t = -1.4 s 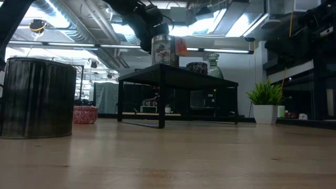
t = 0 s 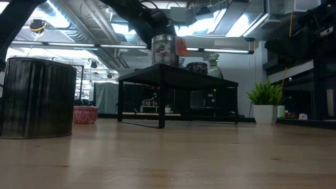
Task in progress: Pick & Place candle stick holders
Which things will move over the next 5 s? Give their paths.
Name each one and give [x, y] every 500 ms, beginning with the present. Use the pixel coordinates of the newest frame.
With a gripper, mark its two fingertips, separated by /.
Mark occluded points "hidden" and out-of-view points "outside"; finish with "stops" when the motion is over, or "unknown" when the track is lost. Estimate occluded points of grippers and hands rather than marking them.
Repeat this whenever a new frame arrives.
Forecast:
small clear glass candle holder: [178, 68] [181, 68] [184, 69] [187, 69] [189, 69] [190, 69] [193, 68] [195, 68] stops
robot's left gripper: [176, 66]/[176, 66] [182, 61]/[182, 61] [183, 65]/[183, 65] [183, 66]/[183, 66] [185, 64]/[185, 64] [181, 67]/[181, 67] [188, 58]/[188, 58] [189, 57]/[189, 57] [187, 59]/[187, 59] [189, 55]/[189, 55] [190, 55]/[190, 55]

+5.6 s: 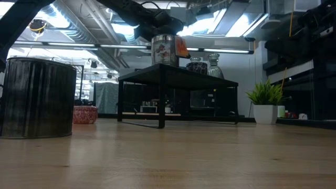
robot's left gripper: [190, 57]/[190, 57] [193, 55]/[193, 55] [186, 52]/[186, 52] [184, 56]/[184, 56] [191, 61]/[191, 61] [196, 63]/[196, 63] [196, 58]/[196, 58] [195, 52]/[195, 52] [172, 52]/[172, 52] [143, 53]/[143, 53] [121, 57]/[121, 57]

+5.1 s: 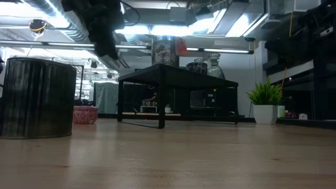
robot's left gripper: [117, 59]/[117, 59] [97, 67]/[97, 67] [91, 72]/[91, 67] [91, 75]/[90, 68] [91, 84]/[87, 77] [93, 83]/[86, 80] [92, 92]/[84, 90] [90, 101]/[82, 101] [93, 108]/[85, 110] [92, 115]/[85, 117] [91, 115]/[85, 117]

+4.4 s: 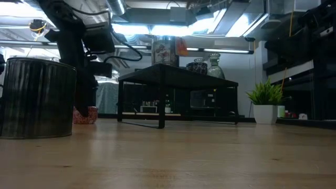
red patterned candle holder: [84, 115] [83, 115] [83, 115] [86, 100] [91, 82] [96, 67] [101, 66] [112, 66] [130, 64] [142, 64] [146, 64]
robot's left gripper: [93, 114]/[86, 117] [91, 115]/[85, 117] [91, 115]/[85, 117] [90, 101]/[87, 99] [89, 85]/[92, 81] [99, 72]/[104, 66] [100, 73]/[106, 69] [115, 68]/[120, 64] [132, 67]/[137, 64] [140, 68]/[149, 63] [140, 68]/[154, 61]

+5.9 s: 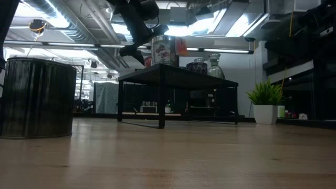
robot's left gripper: [148, 67]/[162, 60] [150, 63]/[163, 57] [155, 75]/[168, 69] [159, 76]/[170, 70] [160, 76]/[171, 69] [162, 75]/[173, 68] [162, 75]/[174, 68] [162, 75]/[174, 67] [162, 71]/[174, 64] [152, 68]/[161, 64] [142, 63]/[148, 60]

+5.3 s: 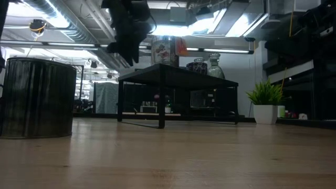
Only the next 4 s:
robot's left gripper: [133, 65]/[137, 63] [125, 64]/[127, 62] [124, 55]/[125, 54] [115, 34]/[115, 33] outside outside outside outside outside

